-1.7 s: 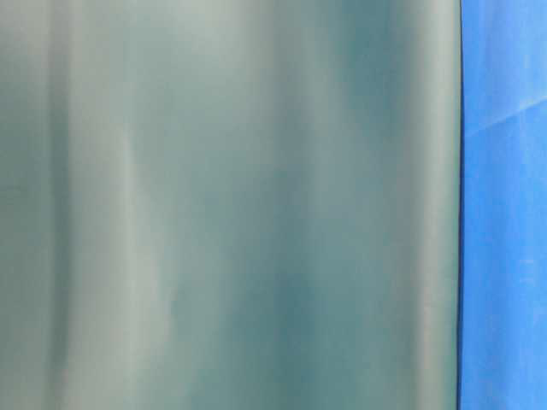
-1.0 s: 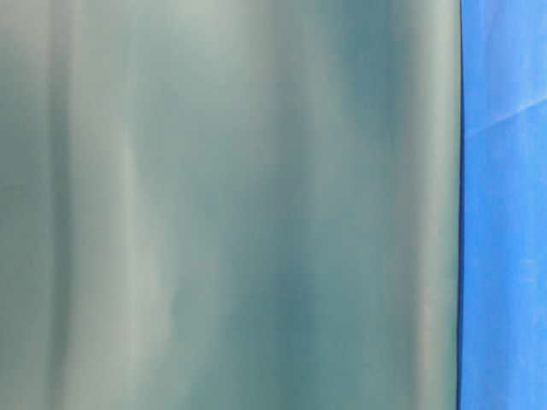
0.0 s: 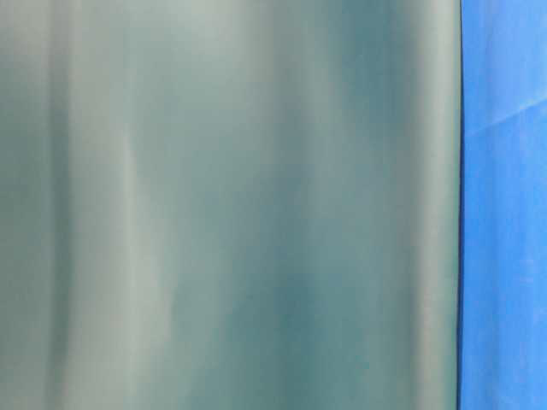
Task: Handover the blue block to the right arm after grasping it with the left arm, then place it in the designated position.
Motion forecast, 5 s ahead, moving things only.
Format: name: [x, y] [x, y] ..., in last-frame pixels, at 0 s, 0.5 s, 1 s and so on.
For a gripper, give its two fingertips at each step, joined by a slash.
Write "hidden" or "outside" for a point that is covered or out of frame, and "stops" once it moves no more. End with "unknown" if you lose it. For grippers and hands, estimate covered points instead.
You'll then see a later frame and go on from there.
left gripper: outside outside [221, 146]/[240, 157] [284, 120]/[295, 137] [395, 128]/[397, 138] [421, 145]/[423, 155] [421, 145]/[423, 155] [425, 145]/[426, 155] [447, 144]/[442, 154] outside outside

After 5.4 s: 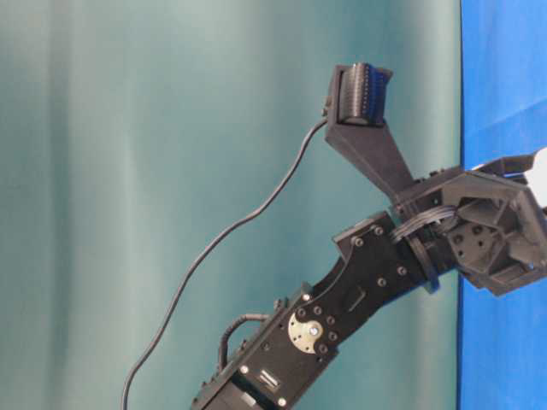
blue block: hidden hidden hidden [491, 169] [368, 180] [346, 180] [326, 179] [305, 179] [305, 179] [245, 190] [188, 203]
left gripper: outside outside outside [539, 165]/[516, 171] [406, 173]/[403, 181] [383, 173]/[383, 180] [362, 172]/[363, 179] [340, 171]/[344, 179] [340, 171]/[344, 179] [273, 174]/[280, 182] [208, 180]/[220, 188]

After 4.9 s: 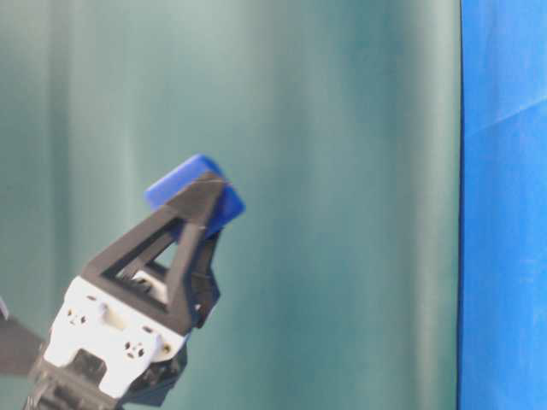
blue block: [195, 199] [158, 221] stops
left gripper: [217, 177]/[227, 185] [168, 195]/[188, 201] stops

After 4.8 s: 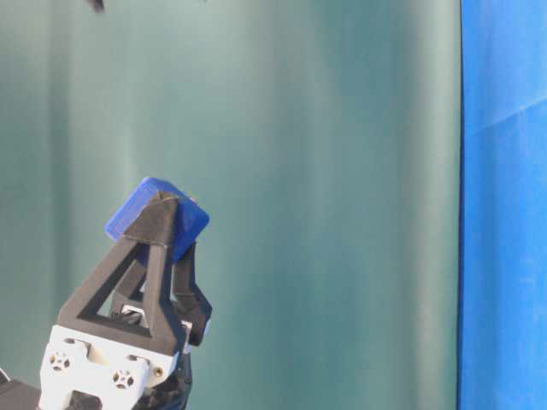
blue block: [157, 222] [157, 224] [157, 226] [157, 228] [158, 228] [158, 229] [160, 230] [158, 228] [148, 161] [139, 94] [136, 69]
left gripper: [168, 195]/[187, 202] [168, 197]/[187, 203] [168, 198]/[187, 204] [168, 199]/[187, 205] [168, 200]/[188, 206] [168, 201]/[188, 206] [155, 199]/[180, 205] [143, 198]/[173, 204] [145, 211]/[175, 214] [146, 225]/[177, 224] [148, 229]/[178, 227]
right gripper: [99, 9]/[203, 0] [102, 110]/[206, 98] [106, 211]/[208, 196] [108, 252]/[209, 236] [111, 254]/[210, 237] [112, 255]/[210, 238] [114, 255]/[213, 238] [112, 254]/[211, 237] [107, 192]/[201, 170] [102, 131]/[191, 103] [95, 95]/[169, 74]

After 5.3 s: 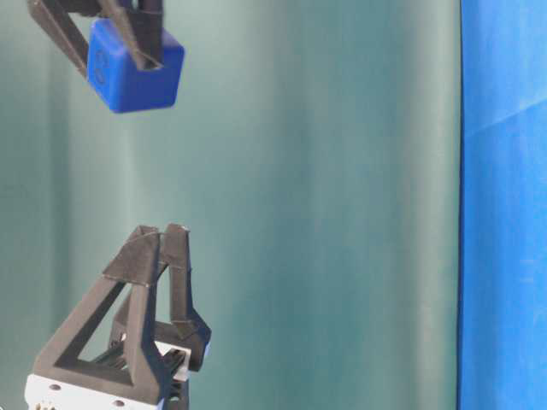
blue block: [136, 66] [141, 57] [142, 57] [171, 46] [200, 35] [229, 24] [234, 21] [235, 20] [299, 58] [398, 109] [492, 146]
right gripper: [91, 80]/[152, 67] [120, 68]/[129, 66] [121, 68]/[130, 66] [148, 59]/[164, 53] [174, 49]/[197, 40] [201, 39]/[230, 27] [206, 36]/[235, 23] [207, 36]/[236, 23] [272, 77]/[308, 64] [378, 129]/[411, 113] [484, 162]/[496, 136]

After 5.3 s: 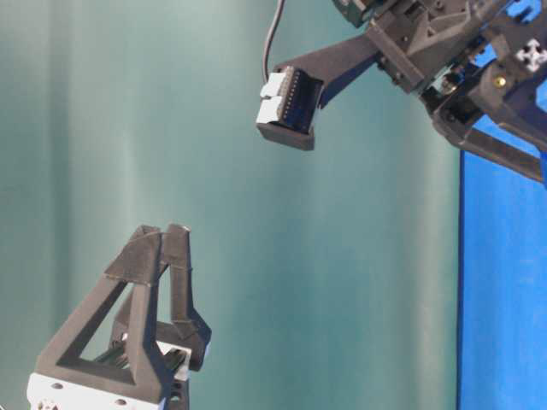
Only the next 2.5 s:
right gripper: [545, 181]/[545, 149] outside outside [532, 181]/[545, 162] [399, 136]/[413, 128] [232, 80]/[247, 85]

